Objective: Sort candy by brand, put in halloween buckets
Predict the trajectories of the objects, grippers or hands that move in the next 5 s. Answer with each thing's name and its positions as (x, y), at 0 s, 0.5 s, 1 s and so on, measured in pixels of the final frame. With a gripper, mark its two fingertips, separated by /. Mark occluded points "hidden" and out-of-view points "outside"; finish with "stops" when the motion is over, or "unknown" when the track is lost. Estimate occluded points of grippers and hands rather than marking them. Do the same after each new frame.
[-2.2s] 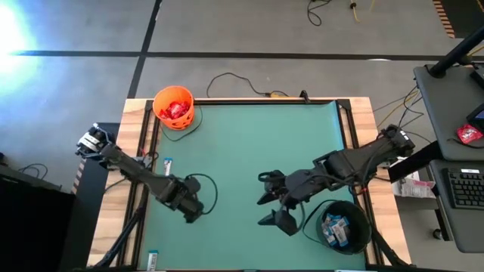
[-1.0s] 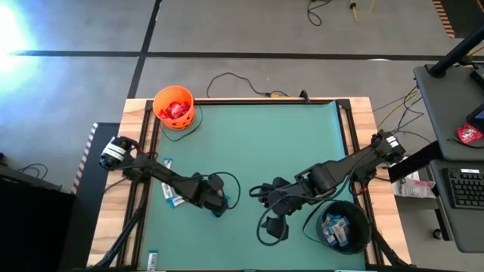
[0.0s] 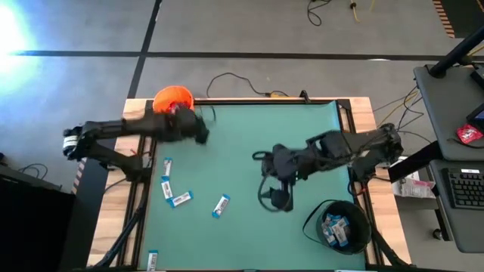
blue and white candy bar: (221, 206) (221, 206) (221, 206) (221, 206) (221, 206) (221, 206) (224, 204) (226, 203) (215, 197) (200, 182) (199, 183)
robot's left gripper: (191, 127)/(193, 128) (174, 100)/(180, 101) (193, 111)/(205, 118) (203, 172)/(211, 183) (216, 196)/(225, 206) (216, 199)/(226, 207) (219, 199)/(228, 207) (224, 200)/(228, 204) (215, 197)/(218, 200) (199, 178)/(202, 181) (201, 185)/(203, 188)
robot's right gripper: (262, 197)/(264, 178) (260, 171)/(260, 151) (263, 155)/(264, 137) (255, 153)/(258, 134) (254, 176)/(260, 158) (254, 191)/(260, 173) (249, 190)/(254, 173) (247, 190)/(252, 173) (247, 190)/(247, 170) (224, 193)/(220, 176) (202, 192)/(200, 177)

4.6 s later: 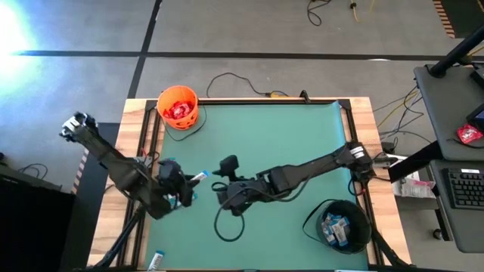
blue and white candy bar: (197, 179) (199, 185) (207, 188) (256, 186) (309, 199) hidden hidden (335, 236) stops
robot's left gripper: (196, 178)/(199, 180) (202, 186)/(204, 189) (204, 188)/(205, 192) (188, 173)/(193, 186) (190, 188)/(196, 205) (183, 192)/(191, 207) (188, 190)/(194, 203) (187, 193)/(192, 206) (193, 190)/(198, 204) (195, 190)/(199, 199) (198, 193)/(200, 198)
robot's right gripper: (219, 192)/(215, 174) (201, 191)/(200, 178) (205, 188)/(205, 187) (267, 184)/(267, 183) (332, 211)/(332, 210) (344, 231)/(345, 231) (346, 235)/(351, 227) (342, 222)/(351, 214) (319, 213)/(326, 204) (274, 197)/(278, 186) (240, 207)/(240, 195)

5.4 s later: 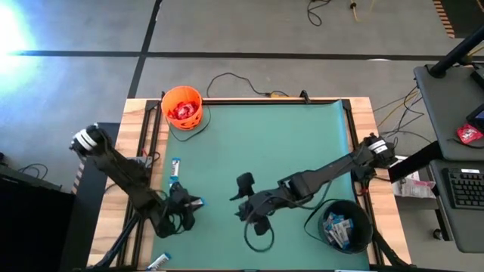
blue and white candy bar: (193, 204) (200, 196) (200, 199) (199, 199) (212, 191) (271, 197) (308, 198) (320, 206) (328, 217) (336, 228) (338, 230)
blue and white candy bar: (175, 190) (175, 190) hidden hidden (175, 190) (175, 190) (175, 190) (177, 189) (180, 189) (182, 188) (189, 198)
robot's left gripper: (201, 201)/(203, 205) (210, 196)/(211, 199) (209, 200)/(208, 204) (208, 199)/(206, 203) (199, 186)/(198, 195) (170, 179)/(178, 185) (171, 186)/(181, 188) (171, 191)/(182, 191) (177, 185)/(184, 186) (182, 183)/(186, 184) (202, 199)/(204, 201)
robot's right gripper: (235, 212)/(231, 200) (216, 214)/(212, 203) (207, 204)/(205, 191) (200, 199)/(200, 194) (210, 194)/(210, 193) (286, 190)/(287, 189) (311, 201)/(311, 200) (337, 208)/(337, 207) (349, 222)/(349, 222) (343, 231)/(345, 226) (309, 213)/(313, 199)

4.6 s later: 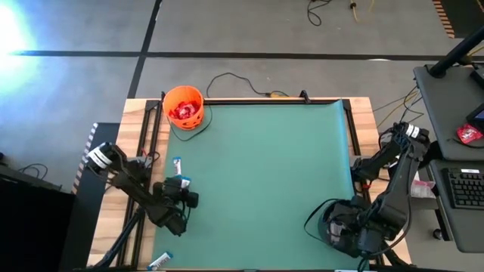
blue and white candy bar: (183, 188) (191, 200) (199, 212) (206, 222) (213, 219) (220, 217) (234, 217) (277, 222) (321, 228) (336, 232) (335, 233)
robot's left gripper: (183, 185)/(188, 186) (207, 206)/(208, 209) (211, 215)/(209, 219) (213, 220)/(211, 224) (211, 224)/(209, 228) (213, 221)/(210, 226) (204, 186)/(204, 194) (183, 162)/(192, 164) (174, 171)/(185, 172) (178, 166)/(188, 165) (180, 162)/(190, 163)
robot's right gripper: (343, 233)/(346, 225) (294, 212)/(297, 195) (229, 220)/(228, 204) (208, 230)/(205, 217) (208, 226)/(206, 222) (209, 224)/(207, 220) (245, 218)/(245, 217) (331, 238)/(332, 237) (355, 220)/(356, 219) (352, 227)/(356, 217) (343, 217)/(348, 206)

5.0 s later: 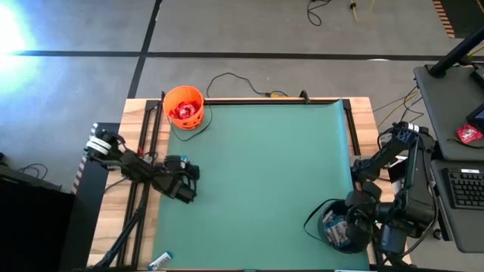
blue and white candy bar: (182, 165) (184, 165) (196, 175) (225, 198) (243, 212) (254, 215) (257, 208) (253, 204) (281, 211) hidden hidden
robot's left gripper: (180, 162)/(190, 163) (182, 162)/(189, 163) (190, 170)/(194, 171) (228, 196)/(229, 200) (248, 209)/(250, 213) (259, 213)/(260, 217) (261, 204)/(261, 208) (260, 202)/(259, 210) (214, 181)/(215, 197) (193, 198)/(191, 215) (212, 192)/(216, 205)
robot's right gripper: (343, 217)/(348, 206) (292, 197)/(295, 184) (260, 195)/(261, 181) (249, 198)/(248, 186) (275, 213)/(271, 199) (265, 216)/(261, 204) (256, 210)/(255, 202) (254, 206)/(254, 204) (275, 208)/(275, 206) (341, 228)/(342, 227) (343, 236)/(344, 234)

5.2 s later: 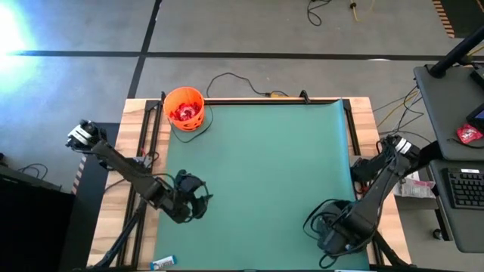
robot's left gripper: (207, 185)/(213, 196) (193, 187)/(199, 198) (179, 192)/(184, 204) (163, 241)/(163, 256) (159, 262)/outside (160, 256)/(162, 269) (167, 250)/(167, 254) (222, 224)/(223, 227) (251, 211)/(252, 214) stops
robot's right gripper: (344, 239)/(350, 234) (322, 228)/(333, 222) (281, 199)/(288, 189) (260, 211)/(264, 198) (256, 220)/(261, 208) (258, 231)/(263, 219) (262, 245)/(266, 232) (277, 236)/(279, 221) (270, 222)/(271, 210) (253, 215)/(259, 210) (249, 214)/(254, 212)

